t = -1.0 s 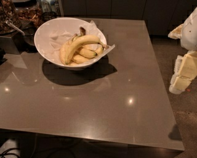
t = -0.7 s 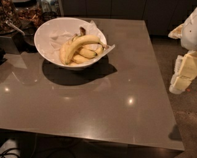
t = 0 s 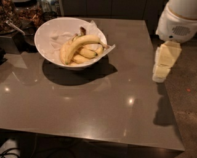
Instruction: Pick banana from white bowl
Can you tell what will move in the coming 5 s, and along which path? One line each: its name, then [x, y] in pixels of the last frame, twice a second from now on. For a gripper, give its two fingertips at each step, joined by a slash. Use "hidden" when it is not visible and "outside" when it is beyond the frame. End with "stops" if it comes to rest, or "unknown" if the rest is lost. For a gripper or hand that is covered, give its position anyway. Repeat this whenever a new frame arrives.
yellow banana: [82, 43] [82, 43] [82, 43] [82, 43] [82, 43] [82, 43] [82, 43] [82, 43] [82, 43] [82, 46] [83, 47]
robot gripper: [158, 81]/[156, 70] [147, 74]/[146, 63] [133, 67]/[132, 57] [116, 61]/[116, 51] [98, 54]/[99, 44] [92, 52]/[93, 42] [88, 52]/[89, 42] [85, 52]/[86, 41] [82, 52]/[83, 41] [84, 53]/[84, 45] [85, 51]/[85, 45]

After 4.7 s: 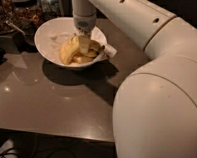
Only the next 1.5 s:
yellow banana: [83, 48] [83, 46] [84, 43] [85, 41]
robot gripper: [84, 53]/[85, 47] [85, 50]/[86, 44] [86, 48]/[87, 42] [88, 46]/[89, 41]

